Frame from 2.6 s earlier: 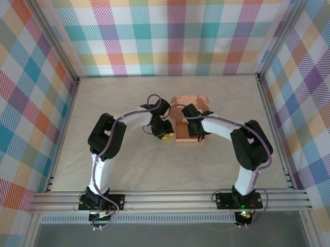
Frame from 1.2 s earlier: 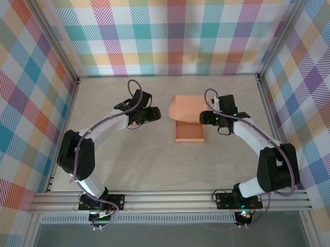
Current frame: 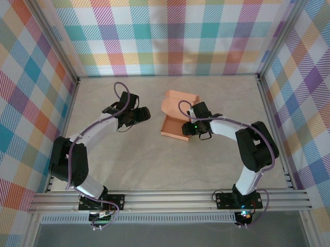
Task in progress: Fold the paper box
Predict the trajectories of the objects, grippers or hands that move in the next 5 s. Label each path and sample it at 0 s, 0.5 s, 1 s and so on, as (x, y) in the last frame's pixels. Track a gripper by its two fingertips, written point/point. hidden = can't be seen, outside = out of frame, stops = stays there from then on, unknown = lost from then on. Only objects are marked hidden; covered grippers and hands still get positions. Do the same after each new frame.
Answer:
salmon-pink paper box: (179, 114) (176, 116) (174, 117) stops
robot's left gripper: (135, 117)/(147, 114) (134, 118)/(147, 114) (134, 118)/(146, 115) (134, 118)/(146, 115) (133, 108)/(150, 107) (146, 88)/(155, 94) (152, 101)/(155, 105) (153, 103)/(156, 107) (155, 98)/(158, 104) (157, 103)/(159, 107) (157, 105)/(158, 108)
robot's right gripper: (185, 128)/(192, 127) (184, 130)/(190, 128) (183, 132)/(189, 130) (185, 133)/(190, 131) (183, 123)/(193, 118) (188, 122)/(198, 117) stops

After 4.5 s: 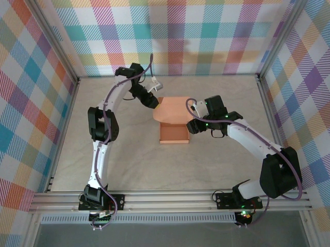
robot's left gripper: (157, 103)/(159, 107) (157, 105)/(158, 108) (157, 107)/(157, 107) (156, 112)/(156, 112) (158, 109)/(158, 109) (158, 110)/(158, 110) (158, 109)/(158, 109) (157, 109)/(158, 110) (157, 110)/(158, 112) (157, 111)/(157, 111) (161, 106)/(161, 106)
robot's right gripper: (190, 123)/(199, 117) (190, 123)/(199, 117) (190, 123)/(199, 117) (196, 109)/(205, 105) (191, 108)/(197, 103) (191, 109)/(194, 106) (192, 110)/(193, 110) (191, 110)/(191, 110) (191, 110)/(191, 110) (192, 110)/(192, 110) (194, 107)/(195, 107)

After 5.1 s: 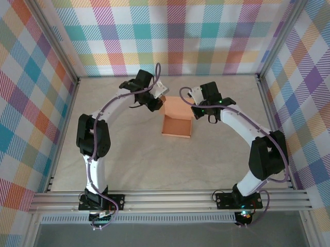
salmon-pink paper box: (178, 116) (181, 113) (181, 111) (184, 114) (181, 115) (181, 116) (181, 117) (183, 118) (184, 120) (185, 121) (186, 123)
robot's left gripper: (162, 104)/(162, 104) (166, 102)/(166, 102) (169, 100)/(169, 100) (171, 105)/(171, 105) (171, 105)/(171, 105) (171, 107)/(171, 107) (171, 108)/(171, 108) (173, 110)/(173, 110) (173, 111)/(173, 111) (172, 114)/(172, 114) (173, 116)/(173, 116)
robot's right gripper: (195, 105)/(195, 105) (197, 101)/(197, 101) (197, 101)/(197, 101) (198, 104)/(198, 104) (198, 106)/(198, 106) (197, 108)/(197, 108) (197, 110)/(197, 110) (199, 110)/(199, 110) (198, 113)/(198, 113) (192, 116)/(199, 117) (194, 110)/(210, 112)

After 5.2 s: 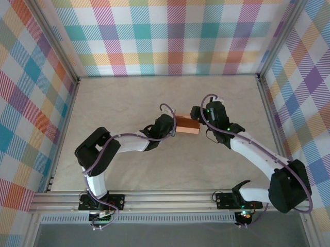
salmon-pink paper box: (186, 123) (185, 125) (185, 126) (184, 126) (184, 126) (184, 127) (184, 127) (184, 127) (179, 128) (177, 128) (177, 126)
robot's left gripper: (173, 119)/(173, 119) (167, 127)/(174, 130) (160, 123)/(176, 133) (161, 110)/(172, 111) (166, 119)/(172, 120) (166, 123)/(171, 124) (164, 122)/(172, 122) (169, 123)/(173, 122) (165, 122)/(168, 121) (164, 121)/(167, 120) (163, 120)/(165, 119)
robot's right gripper: (196, 107)/(211, 111) (194, 113)/(207, 119) (192, 120)/(203, 124) (192, 118)/(200, 119) (193, 119)/(201, 120) (193, 121)/(200, 122) (196, 120)/(206, 124) (195, 119)/(204, 123) (193, 120)/(202, 125) (190, 119)/(198, 124) (189, 119)/(195, 125)

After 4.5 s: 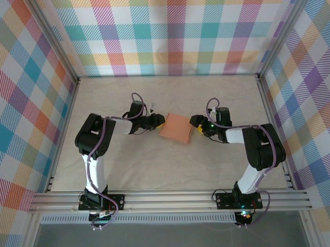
salmon-pink paper box: (177, 128) (177, 126) (176, 124) (176, 123) (177, 120) (178, 115) (178, 114) (179, 113) (179, 112) stops
robot's left gripper: (164, 121)/(167, 120) (163, 120)/(165, 119) (162, 120)/(164, 119) (161, 121)/(164, 119) (150, 115)/(160, 113) (155, 112)/(168, 126) (158, 113)/(166, 127) (160, 110)/(166, 120) (162, 112)/(167, 119) (163, 113)/(166, 118) (160, 112)/(167, 123)
robot's right gripper: (190, 119)/(198, 124) (189, 119)/(195, 125) (186, 120)/(191, 125) (186, 119)/(189, 123) (186, 118)/(189, 121) (189, 111)/(191, 115) (189, 110)/(192, 114) (190, 108)/(192, 112) (190, 108)/(192, 111) (190, 108)/(192, 112) (193, 106)/(195, 109)

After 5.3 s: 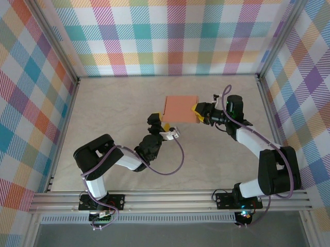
salmon-pink paper box: (181, 109) (181, 109) (182, 110) (182, 111) (180, 114) (176, 119) (173, 125) (176, 135) (178, 135) stops
robot's left gripper: (161, 112)/(167, 122) (164, 113)/(169, 121) (164, 114)/(168, 119) (165, 115)/(168, 119) (165, 118)/(168, 122) (159, 120)/(163, 126) (156, 128)/(159, 134) (161, 136)/(163, 143) (162, 135)/(164, 141) (164, 134)/(166, 140) (165, 134)/(167, 140)
robot's right gripper: (193, 106)/(195, 110) (193, 106)/(195, 110) (193, 107)/(195, 111) (193, 107)/(195, 111) (195, 105)/(200, 113) (202, 105)/(210, 111) (202, 108)/(213, 109) (194, 124)/(204, 118) (193, 125)/(195, 123) stops

